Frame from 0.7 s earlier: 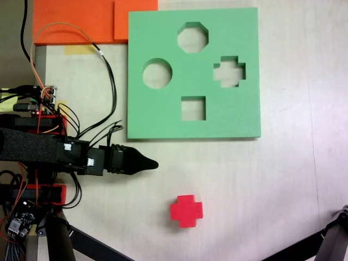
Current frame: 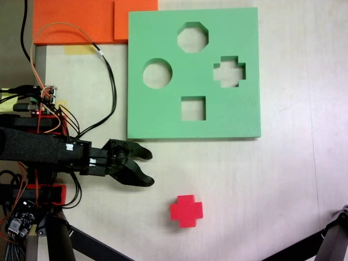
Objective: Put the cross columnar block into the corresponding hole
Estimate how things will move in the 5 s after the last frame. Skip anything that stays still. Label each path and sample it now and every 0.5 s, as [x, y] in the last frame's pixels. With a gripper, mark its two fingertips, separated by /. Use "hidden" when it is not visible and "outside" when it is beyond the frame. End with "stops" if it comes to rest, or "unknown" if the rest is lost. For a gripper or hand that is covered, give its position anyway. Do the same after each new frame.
red cross-shaped block: [186, 211] [186, 211] [186, 211] [186, 211] [187, 211] [188, 211] [187, 210] [186, 197] [208, 131] [226, 75] [227, 67]
black robot gripper: [151, 156]/[153, 182] [159, 161]/[160, 198] [172, 176]/[170, 215] [183, 191]/[180, 228] [186, 196]/[182, 232] [186, 197]/[184, 230] [186, 196]/[185, 226] [183, 183]/[181, 213] [200, 115]/[199, 149] [217, 60]/[216, 94] [219, 53]/[217, 86]

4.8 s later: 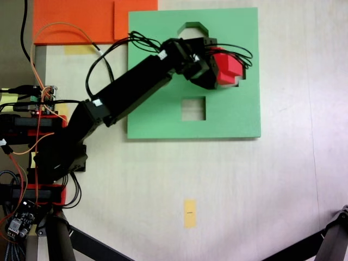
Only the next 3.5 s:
black robot gripper: [217, 53]/[216, 86] [220, 53]/[219, 85] [223, 53]/[223, 85] [224, 50]/[226, 86] [214, 62]/[223, 104] [194, 140]/[203, 174] [177, 150]/[183, 170] [160, 161]/[162, 166]

